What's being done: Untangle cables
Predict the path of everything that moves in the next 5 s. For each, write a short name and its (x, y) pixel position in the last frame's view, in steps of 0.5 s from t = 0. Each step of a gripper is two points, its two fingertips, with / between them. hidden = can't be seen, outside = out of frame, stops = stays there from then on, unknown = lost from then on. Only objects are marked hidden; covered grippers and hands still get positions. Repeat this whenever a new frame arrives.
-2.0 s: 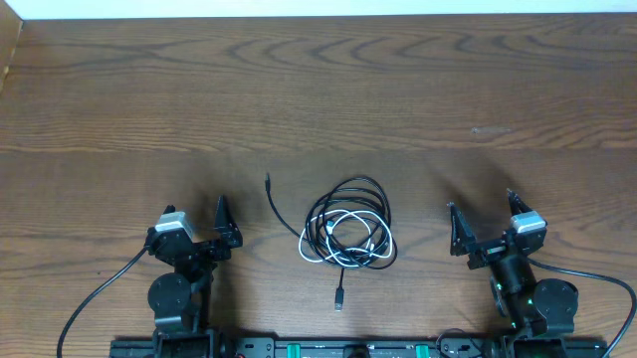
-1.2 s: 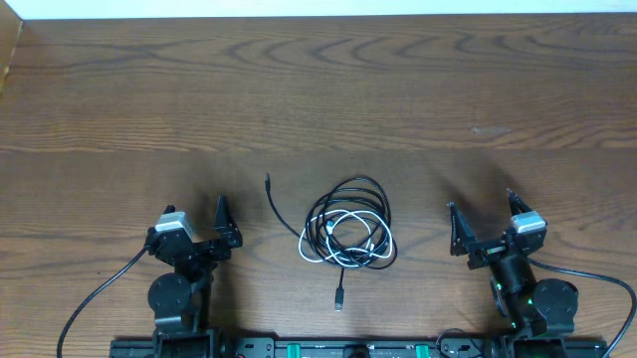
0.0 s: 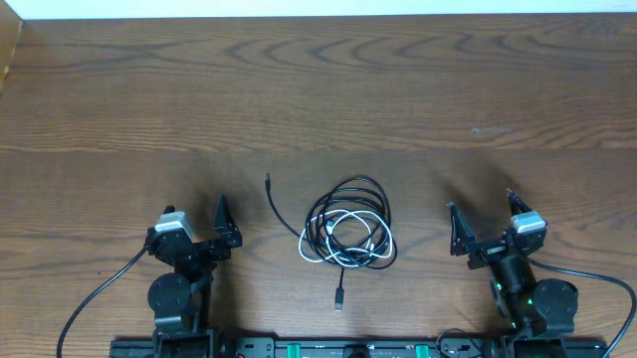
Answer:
black cable: (345, 225) (345, 225) (345, 225) (345, 225) (345, 225) (345, 225) (345, 225) (345, 225) (344, 226) (342, 221) (354, 163)
white cable: (348, 240) (348, 240) (348, 240) (348, 240) (348, 240) (348, 240) (348, 240) (348, 240) (344, 243) (348, 232) (347, 163)
robot's left gripper: (175, 208)/(222, 199) (184, 209)/(229, 200) (179, 183)/(229, 174) (265, 173)/(313, 181) (239, 175)/(291, 181) (228, 174)/(281, 181) (226, 173)/(279, 180) (225, 173)/(279, 180) (225, 173)/(279, 180) (225, 173)/(279, 180) (275, 164)/(322, 175)
robot's right gripper: (455, 208)/(507, 197) (449, 211)/(498, 198) (455, 188)/(505, 180) (435, 182)/(480, 182) (438, 172)/(490, 176) (402, 183)/(447, 185) (361, 227)/(403, 208) (369, 239)/(404, 224) (386, 235)/(386, 235) (373, 196)/(373, 196) (366, 133)/(366, 133)

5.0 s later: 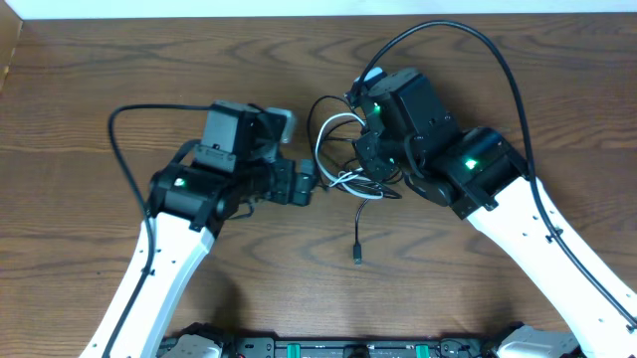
black cable: (354, 163) (367, 161) (385, 152) (396, 143) (402, 133) (404, 148) (399, 206) (397, 217) stops
white cable: (347, 163) (355, 143) (370, 121) (386, 114) (403, 118) (408, 123) (372, 162) (367, 168) stops
robot's left gripper: (275, 164)/(322, 175) (323, 151)/(362, 174) (326, 153)/(364, 176) (381, 158)/(405, 202) (369, 152)/(395, 191) (306, 125)/(344, 149) (287, 125)/(326, 140) (285, 124)/(325, 139) (214, 108)/(269, 121) (209, 145)/(265, 156) (214, 148)/(268, 159)
robot's right gripper: (366, 133)/(366, 133) (380, 104)/(380, 104) (399, 62)/(399, 62) (400, 70)/(400, 70) (431, 75)/(431, 75) (477, 78)/(477, 78) (487, 77)/(487, 77) (447, 125)/(488, 109) (399, 159)/(425, 152) (366, 190)/(398, 186) (365, 207)/(399, 180)

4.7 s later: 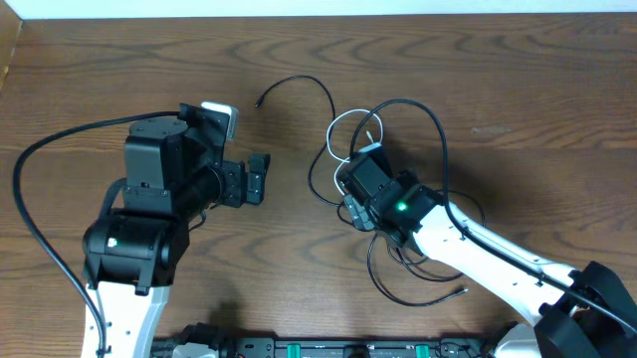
black cable: (396, 218) (399, 220) (400, 222) (401, 222) (402, 223) (403, 224) (393, 219) (351, 153) (342, 122) (356, 123) (370, 124)
white cable: (368, 171) (369, 172) (369, 173) (369, 173) (368, 173) (368, 174) (365, 173) (349, 130) (348, 109) (357, 108) (365, 108)
robot's left gripper: (212, 147)/(267, 158) (214, 149)/(268, 160) (214, 152)/(268, 162) (214, 152)/(268, 162) (214, 152)/(268, 162) (214, 152)/(268, 162) (214, 152)/(268, 162) (214, 153)/(268, 164) (257, 151)/(304, 167) (325, 132)/(362, 165) (355, 136)/(387, 171)
robot's right gripper: (360, 200)/(400, 184) (360, 204)/(388, 171) (354, 202)/(386, 167) (373, 234)/(411, 197) (368, 239)/(406, 206) (360, 232)/(396, 201) (374, 201)/(374, 201) (379, 106)/(379, 106) (381, 49)/(381, 49) (374, 56)/(374, 56) (385, 60)/(385, 60)

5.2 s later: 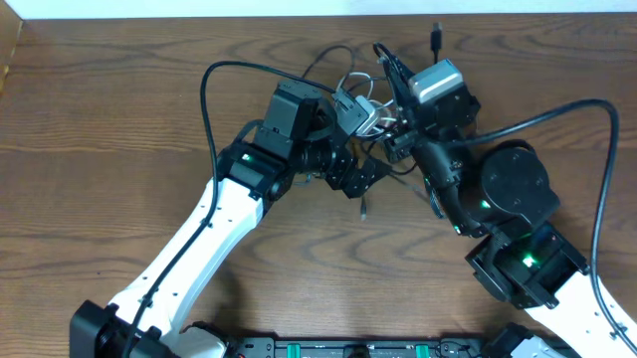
black cable: (374, 124) (381, 139) (375, 142) (367, 142) (359, 142) (346, 139) (321, 131) (297, 126) (326, 135) (291, 157) (286, 162)
white cable: (368, 107) (374, 115) (372, 118) (368, 125) (364, 129) (351, 130) (321, 128) (289, 129) (289, 174) (265, 168) (261, 169)
robot's left gripper: (359, 132)/(390, 167) (362, 123)/(394, 159) (335, 117)/(371, 148) (275, 114)/(319, 137) (257, 122)/(301, 141) (262, 126)/(294, 136) (251, 132)/(252, 133) (183, 131)/(185, 131) (170, 134)/(172, 134) (206, 136)/(222, 133) (261, 127)/(291, 130)
robot's right gripper: (390, 65)/(390, 65) (385, 71)/(385, 71) (399, 72)/(399, 72) (498, 69)/(498, 69) (513, 85)/(513, 85) (514, 85)/(514, 85) (492, 89)/(492, 89) (495, 98)/(495, 98) (577, 102)/(577, 102) (398, 130)/(458, 98) (354, 191)/(391, 150)

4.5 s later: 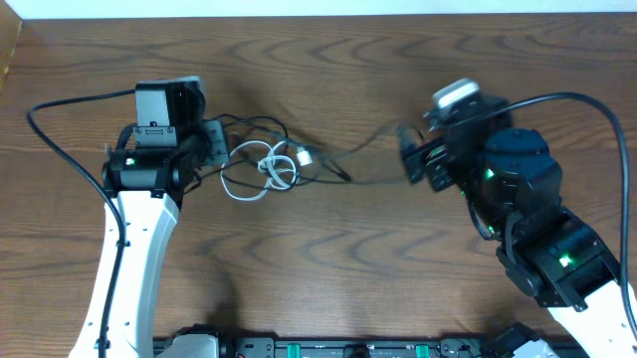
black cable: (291, 157) (286, 162) (282, 168) (279, 172) (279, 172) (279, 172) (279, 172) (279, 174) (277, 170) (285, 152) (309, 130)
white cable: (265, 168) (261, 169) (257, 169) (254, 170) (254, 170) (254, 170) (254, 170) (253, 171) (265, 178) (297, 176) (322, 157)
robot's left gripper: (206, 136)/(222, 133) (261, 127)/(291, 130) (153, 97)/(200, 93) (143, 99)/(192, 94) (145, 100)/(194, 95) (145, 101)/(195, 96) (145, 102)/(195, 98) (145, 102)/(195, 98) (145, 103)/(195, 99) (189, 100)/(238, 104) (270, 111)/(309, 127)
robot's right gripper: (398, 130)/(458, 98) (354, 191)/(391, 150) (324, 196)/(348, 162) (296, 212)/(313, 177) (265, 181)/(287, 146) (259, 184)/(283, 154) (255, 195)/(277, 167) (272, 192)/(277, 185) (280, 187)/(280, 187) (321, 157)/(321, 157) (334, 139)/(334, 139)

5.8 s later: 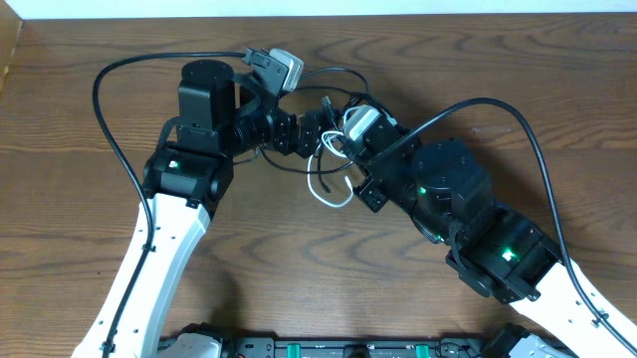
black cable: (320, 121) (305, 155) (307, 180) (312, 172) (315, 159) (315, 151) (322, 139) (345, 126) (380, 117) (385, 113) (378, 109)
white cable: (332, 158) (330, 170) (339, 182) (344, 177) (342, 170) (338, 164) (361, 140) (402, 117) (460, 102) (486, 83) (488, 62)
robot's left gripper: (294, 85)/(337, 111) (283, 71)/(327, 106) (289, 100)/(323, 142) (287, 105)/(319, 151) (291, 109)/(325, 152) (315, 115)/(320, 121) (297, 115)/(298, 116) (288, 113)/(289, 114) (298, 115)/(299, 116) (289, 115)/(290, 116) (281, 115)/(282, 116)
robot's right gripper: (342, 136)/(342, 136) (338, 145)/(338, 145) (341, 150)/(341, 150) (350, 144)/(350, 144) (354, 141)/(354, 141) (354, 141)/(354, 141) (377, 126)/(377, 126) (475, 99)/(475, 99) (563, 87)/(563, 87) (565, 41)/(565, 41) outside

